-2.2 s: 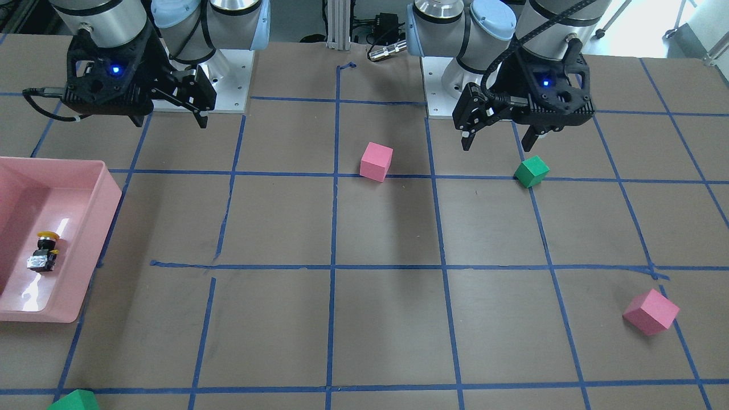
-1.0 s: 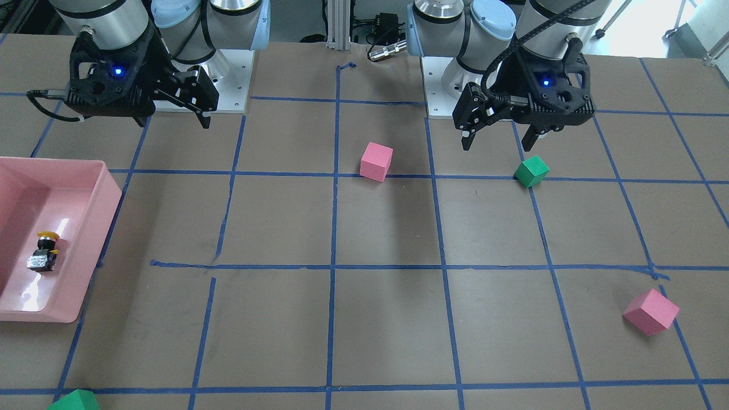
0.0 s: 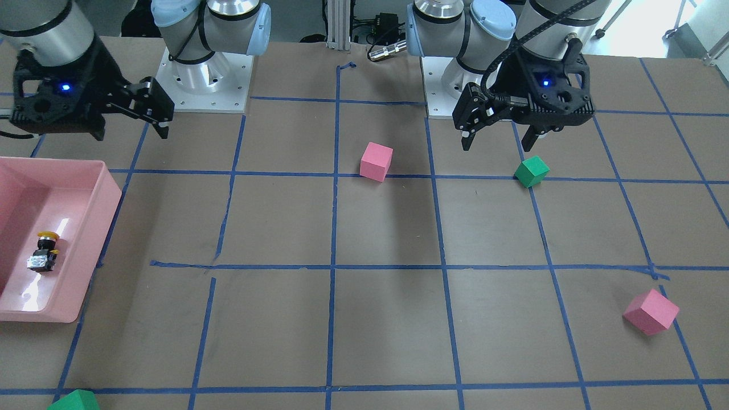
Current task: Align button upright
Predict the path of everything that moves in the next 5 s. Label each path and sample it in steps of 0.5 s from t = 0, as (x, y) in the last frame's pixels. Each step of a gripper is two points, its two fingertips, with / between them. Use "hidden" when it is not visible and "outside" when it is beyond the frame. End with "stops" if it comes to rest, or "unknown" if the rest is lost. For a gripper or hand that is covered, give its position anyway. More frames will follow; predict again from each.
yellow-capped black push button: (43, 253) (43, 253) (43, 253) (43, 253) (43, 253) (43, 253) (43, 253) (31, 249) (17, 244) (3, 240) (93, 260)
robot's right gripper: (167, 134)/(109, 135) (67, 155)/(9, 159) (26, 205)/outside (50, 235)/(0, 237) (60, 242)/(13, 243) (62, 243)/(17, 243) (62, 248)/(20, 247) (56, 246)/(39, 246) (37, 240)/(20, 239) (15, 230)/outside (70, 241)/(48, 242)

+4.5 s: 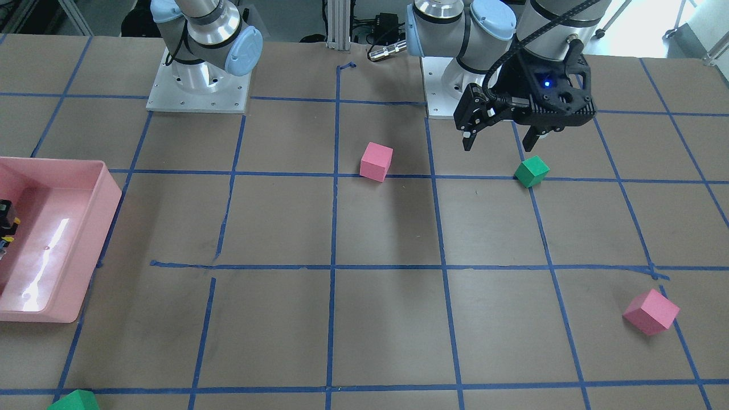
yellow-capped black push button: (2, 239) (102, 262) (207, 285) (295, 302) hidden hidden hidden (341, 307) stops
robot's right gripper: (13, 231)/outside (83, 243)/(61, 244) (226, 268)/(207, 269) (315, 288)/(299, 290) (343, 294)/(328, 297) (351, 296)/(330, 300) (361, 290)/(318, 299) (316, 250)/(265, 260) (236, 178)/(176, 181) (219, 162)/(158, 163) (208, 160)/(147, 159)

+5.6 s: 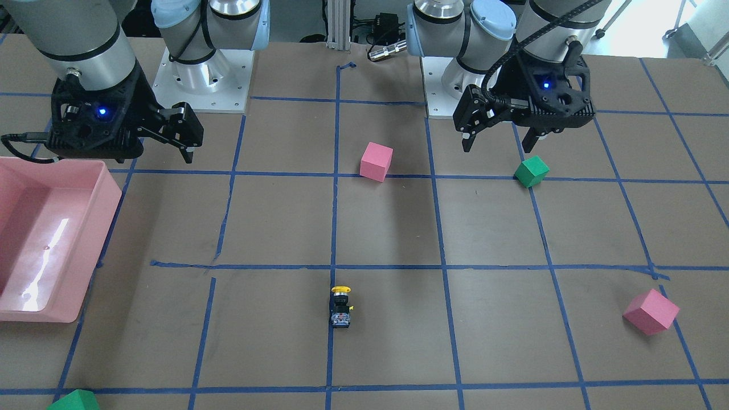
robot's left gripper: (522, 150)/(467, 150) (516, 152)/(462, 152) (485, 185)/(436, 182) (449, 230)/(404, 226) (407, 261)/(365, 257) (378, 280)/(336, 275) (368, 288)/(326, 283) (361, 297)/(320, 290) (357, 300)/(322, 294) (346, 301)/(327, 298) (349, 293)/(330, 290)
robot's right gripper: (189, 158)/(127, 157) (187, 150)/(127, 147) (191, 145)/(132, 142) stops

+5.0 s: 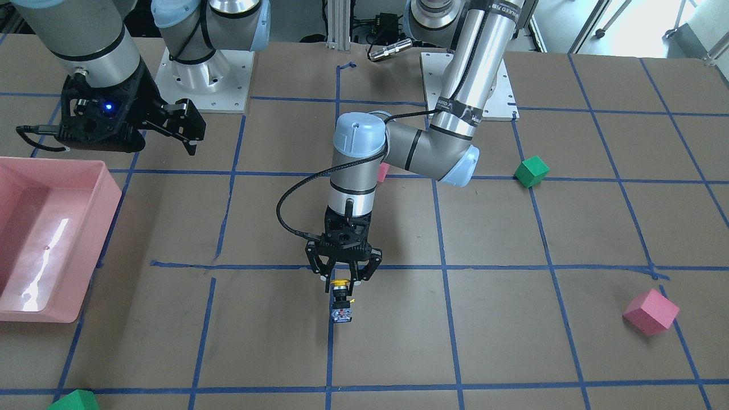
yellow-capped black push button: (342, 301) (338, 275) (334, 258) stops
robot's left gripper: (349, 295)/(329, 292) (345, 264)/(325, 262) (336, 239)/(319, 245) (334, 237)/(320, 247) (332, 246)/(319, 257) (333, 246)/(320, 258) (344, 239)/(315, 264) (378, 233)/(345, 255) (438, 210)/(391, 212) (492, 181)/(436, 177) (500, 167)/(442, 164)

